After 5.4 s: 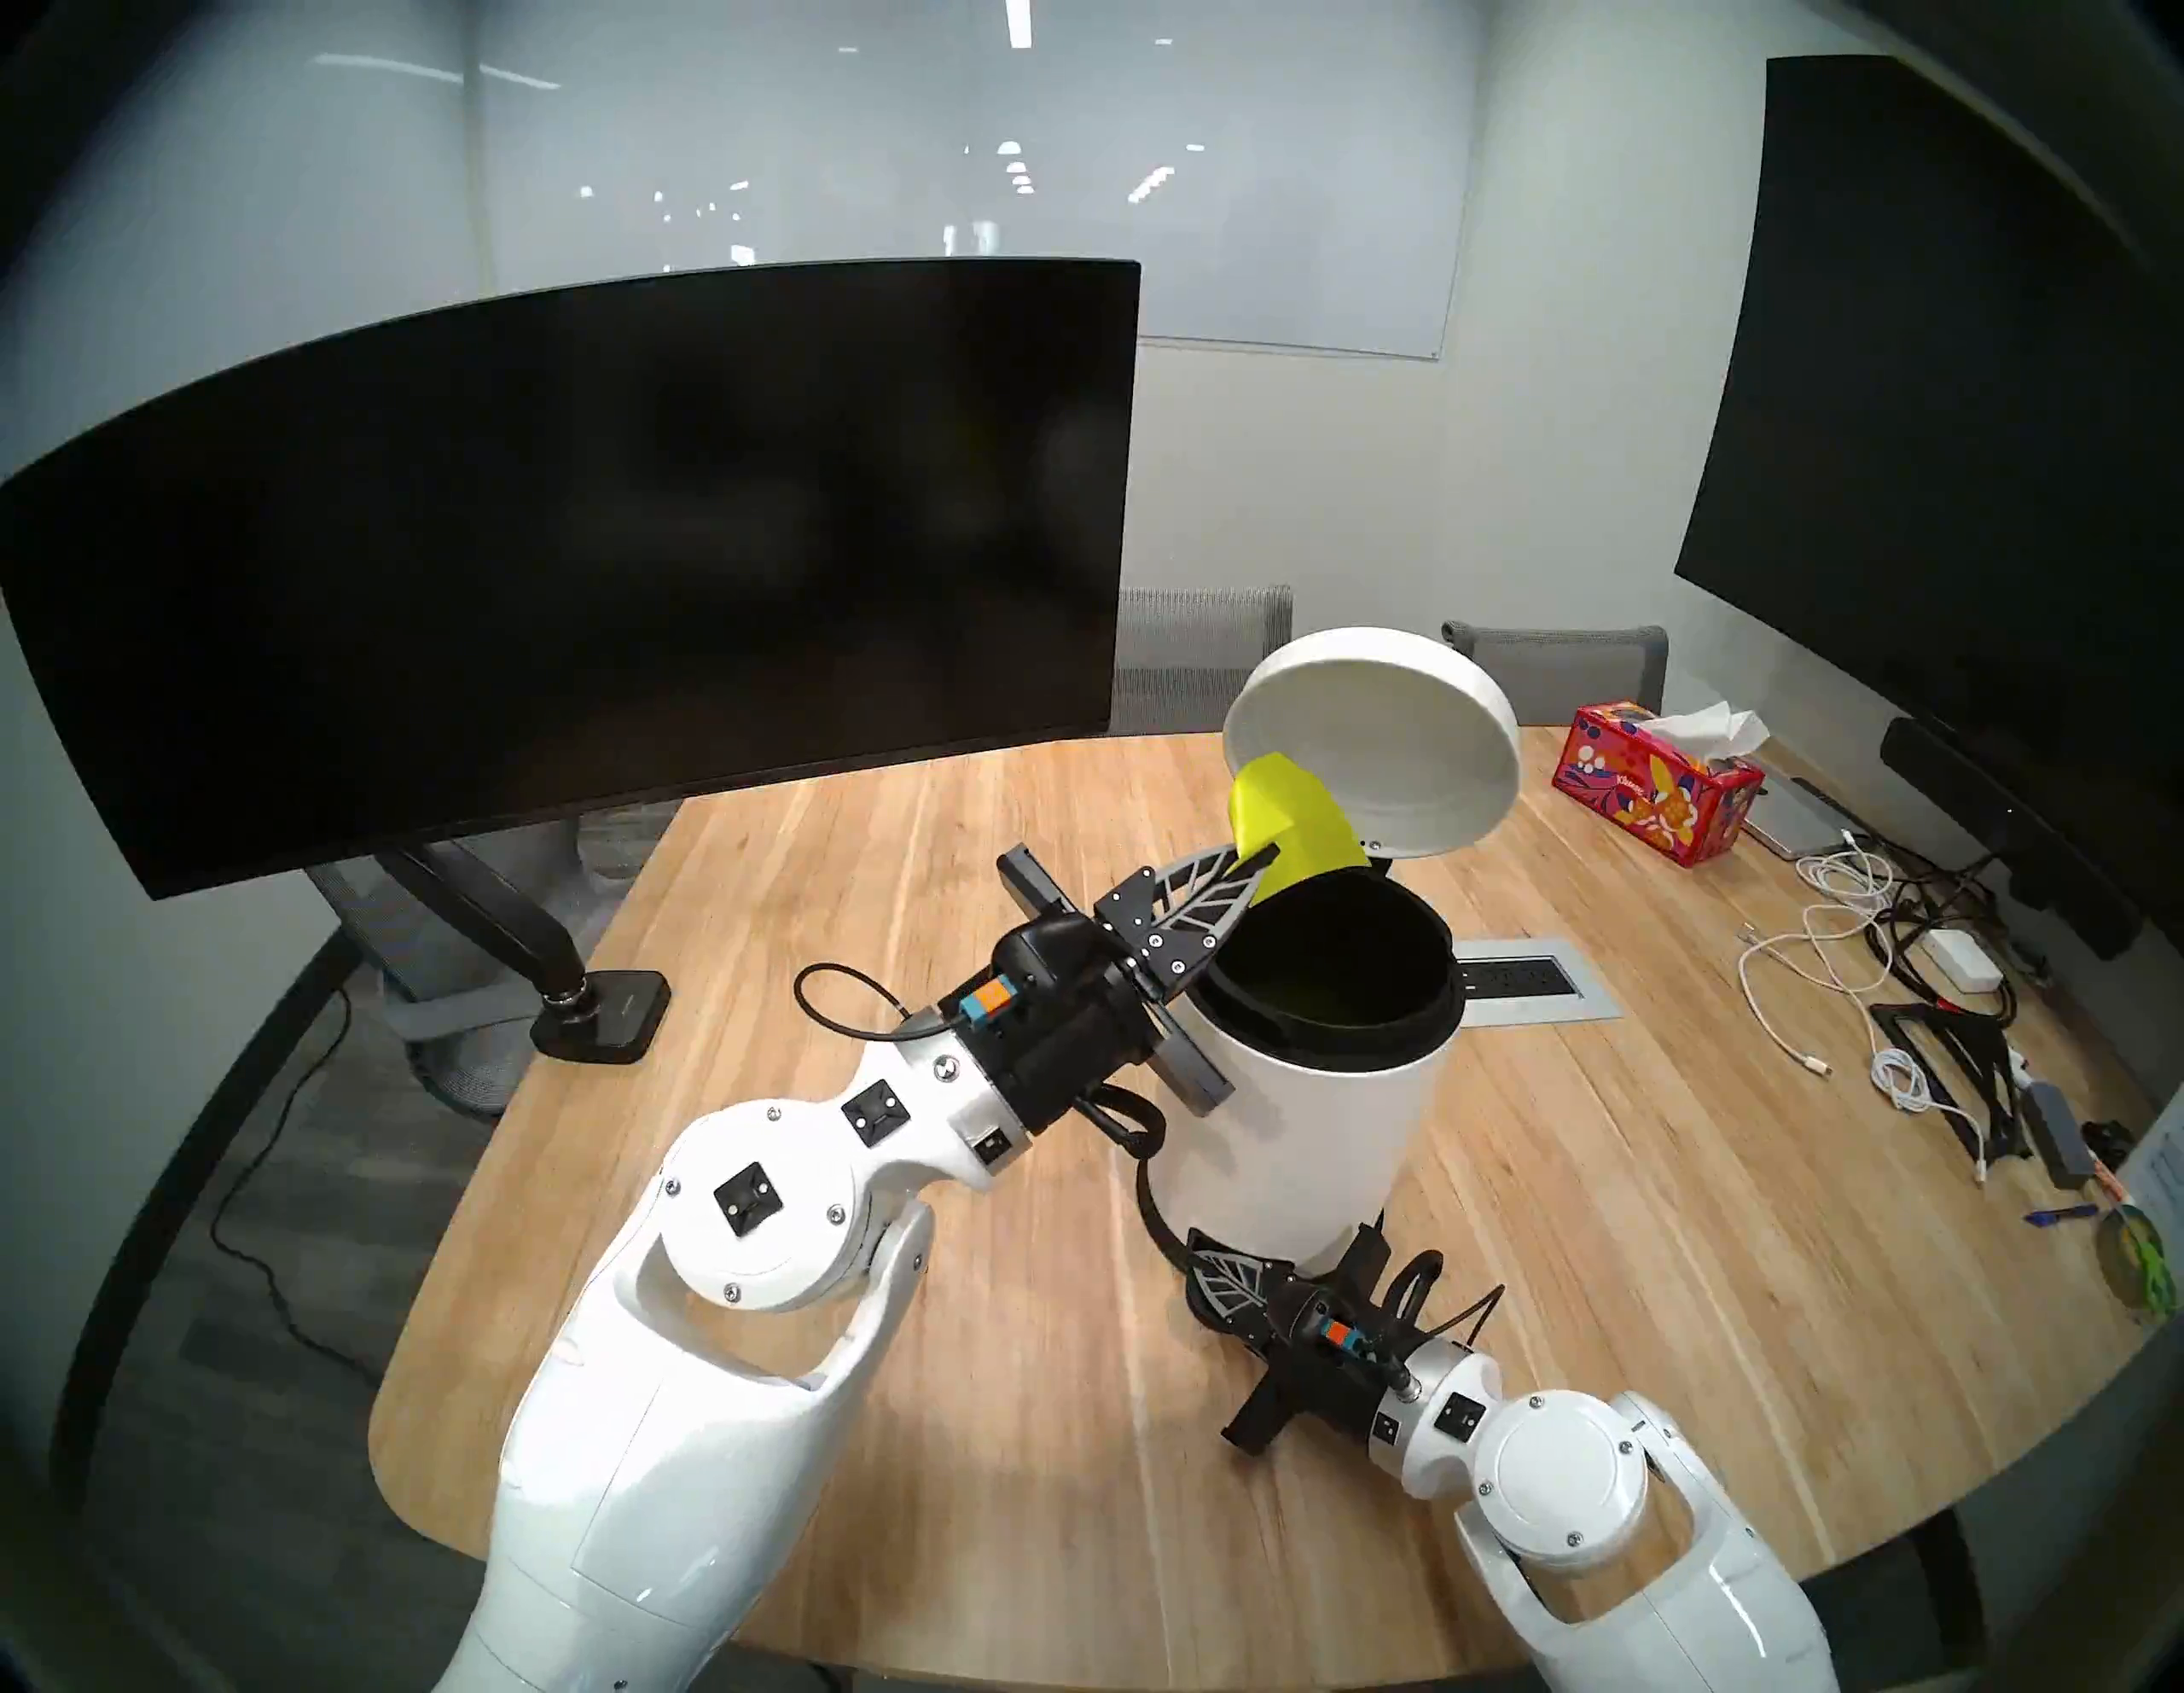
yellow sticky note: (1293, 826) (1351, 881) (1367, 883) (1380, 881) (1409, 895) (1388, 914) (1355, 908) (1358, 874) (1355, 887) (1327, 960) (1321, 976)
robot's left gripper: (1273, 848)/(1277, 852) (1326, 902)/(1330, 906) (1349, 915)/(1353, 919) (1350, 888)/(1354, 892) (1309, 815)/(1390, 904) (1274, 795)/(1376, 902) (1266, 796)/(1365, 903) (1245, 699)/(1359, 805) (1264, 745)/(1378, 863) (1218, 873)/(1317, 986) (1200, 782)/(1307, 892)

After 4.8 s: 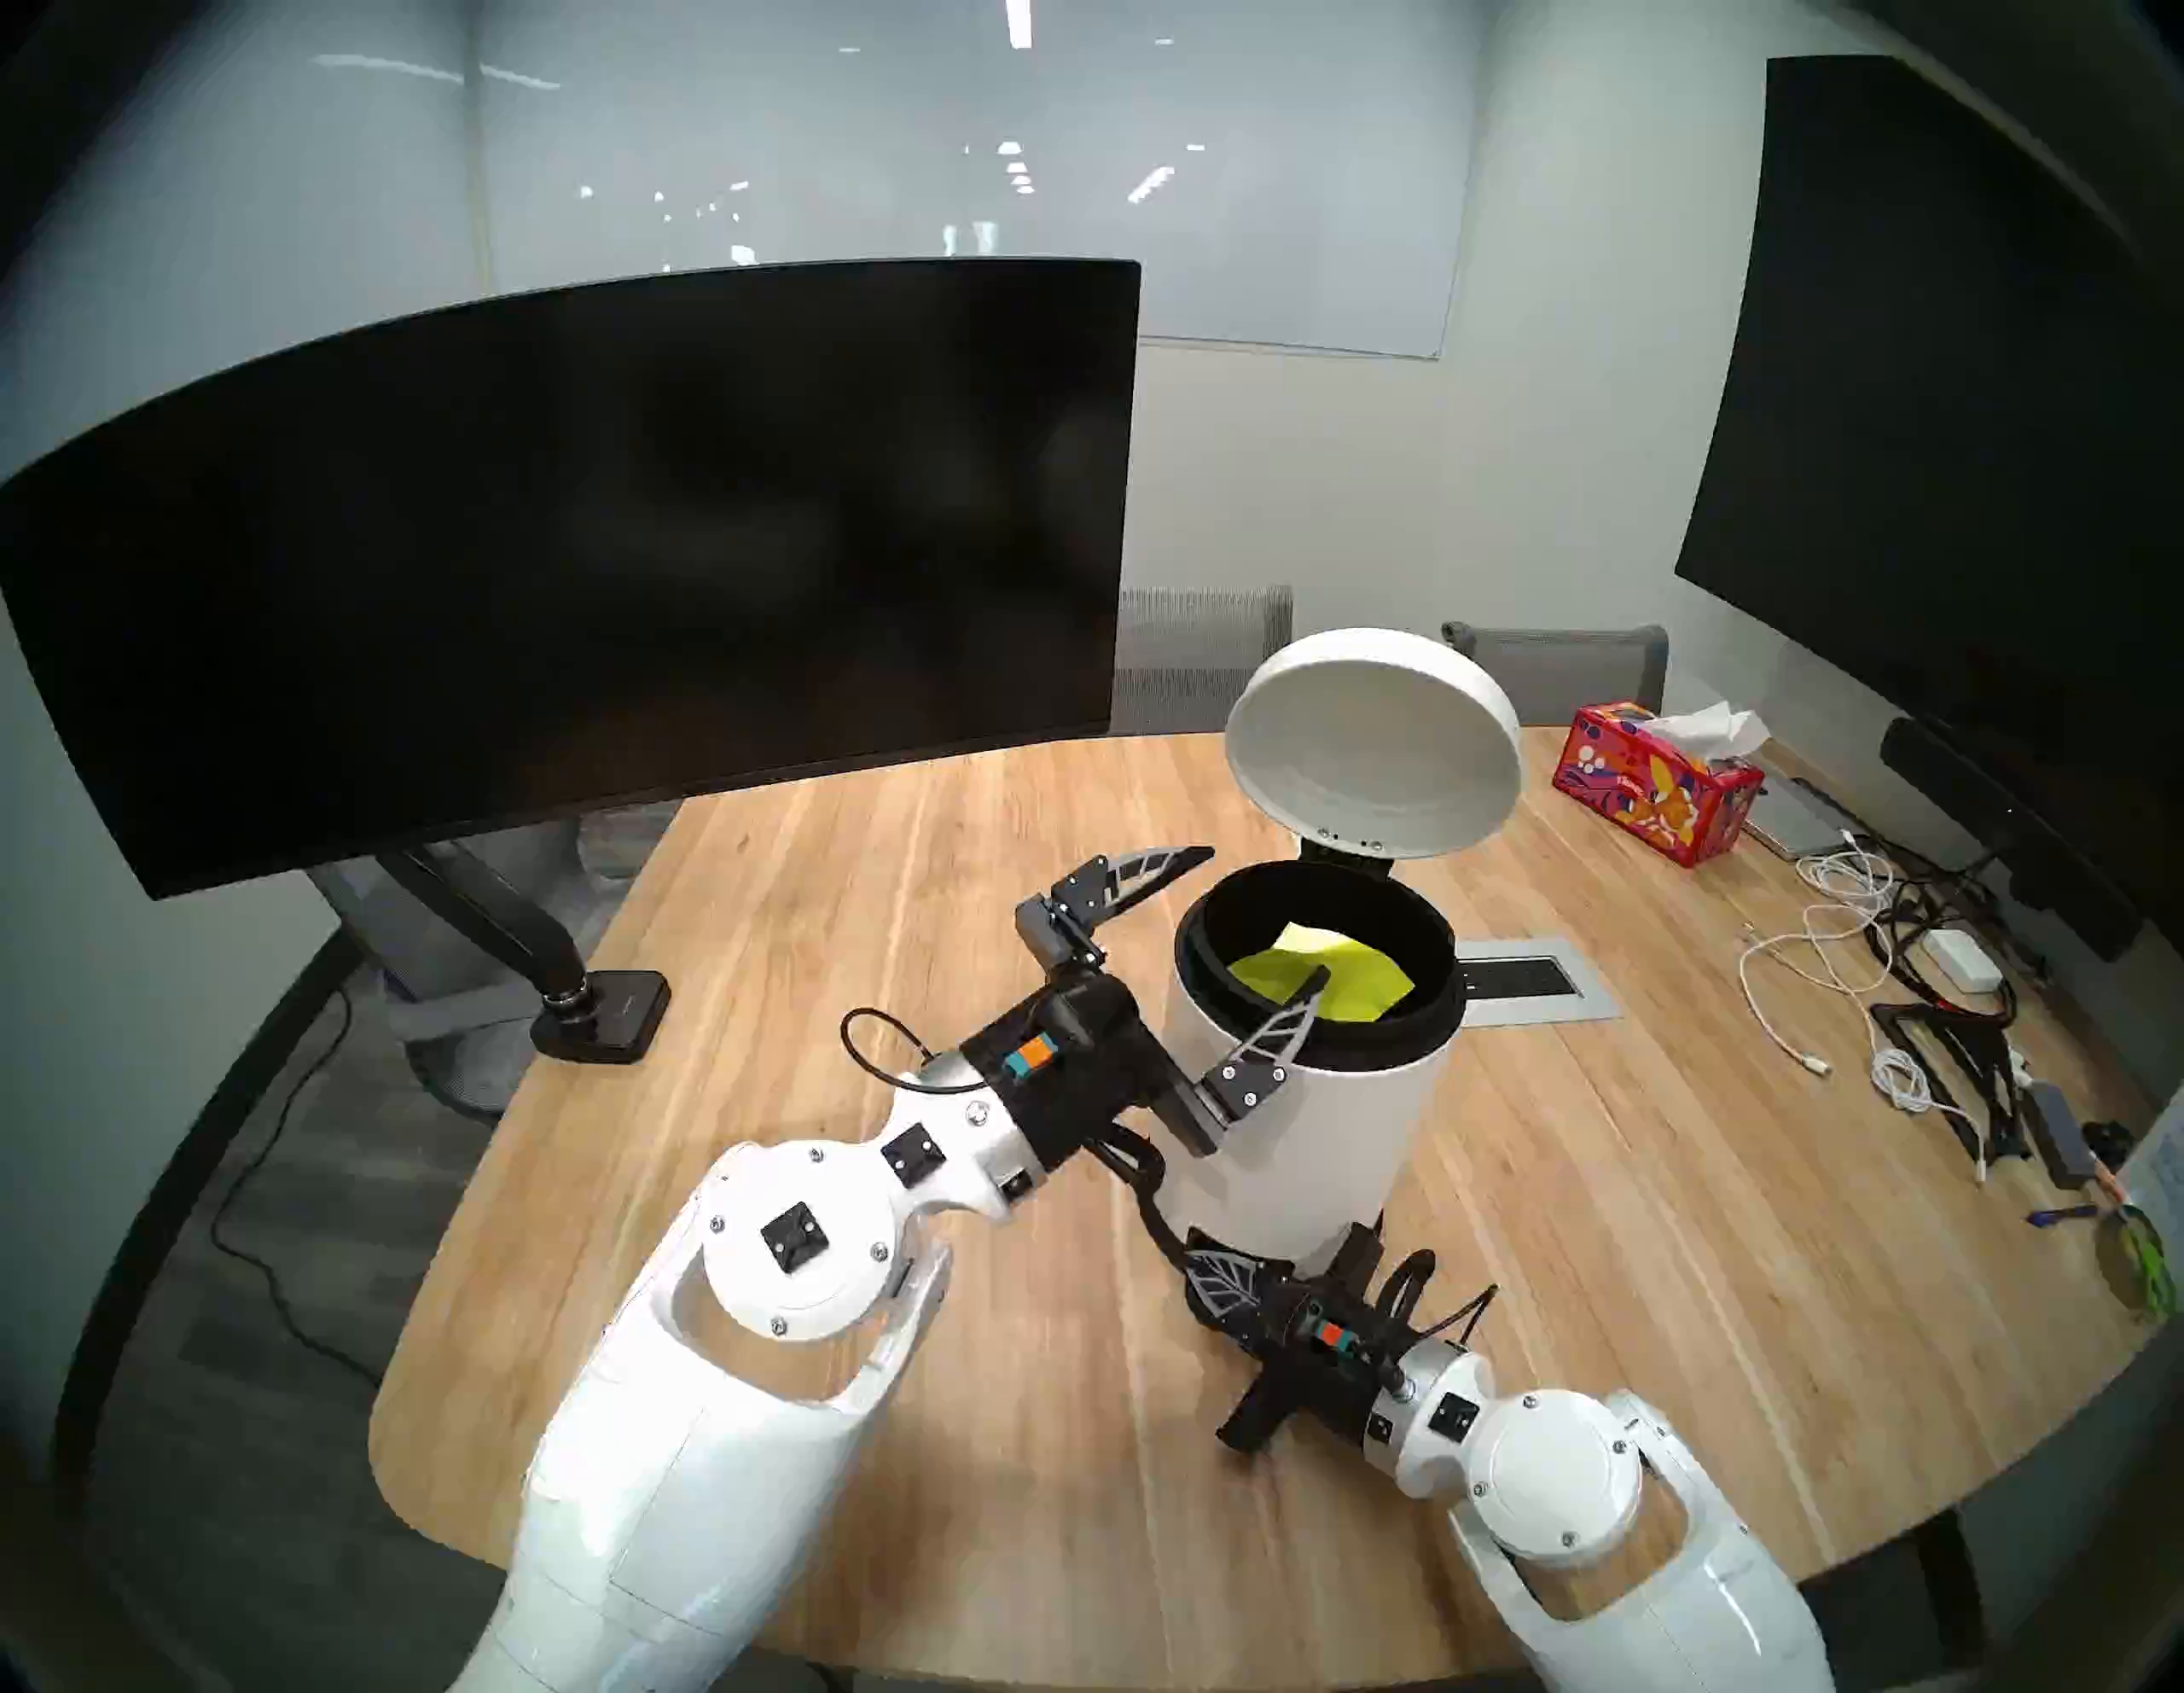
white trash can lid: (1372, 744) (1372, 744) (1372, 744) (1372, 744) (1372, 744) (1368, 765) (1362, 794) (1356, 821) (1349, 851) (1340, 884) (1329, 921)
robot's left gripper: (1216, 844)/(1317, 956) (1228, 721)/(1342, 836) (1110, 617)/(1253, 732) (851, 584)/(1017, 661) (734, 597)/(901, 643) (736, 609)/(901, 652) (768, 609)/(933, 653) (764, 613)/(930, 657) (708, 636)/(871, 671) (667, 653)/(830, 684) (644, 658)/(808, 687)
robot's right gripper: (1190, 1259)/(1188, 1263) (1190, 1264)/(1187, 1268) (1189, 1268)/(1186, 1271) (1186, 1268)/(1183, 1271) (1178, 1267)/(1176, 1271) (1180, 1268)/(1178, 1271) (1166, 1302)/(1164, 1306) (1155, 1338)/(1152, 1343) (1143, 1344)/(1139, 1350) (1191, 1279)/(1187, 1285) (1302, 1123)/(1297, 1129)

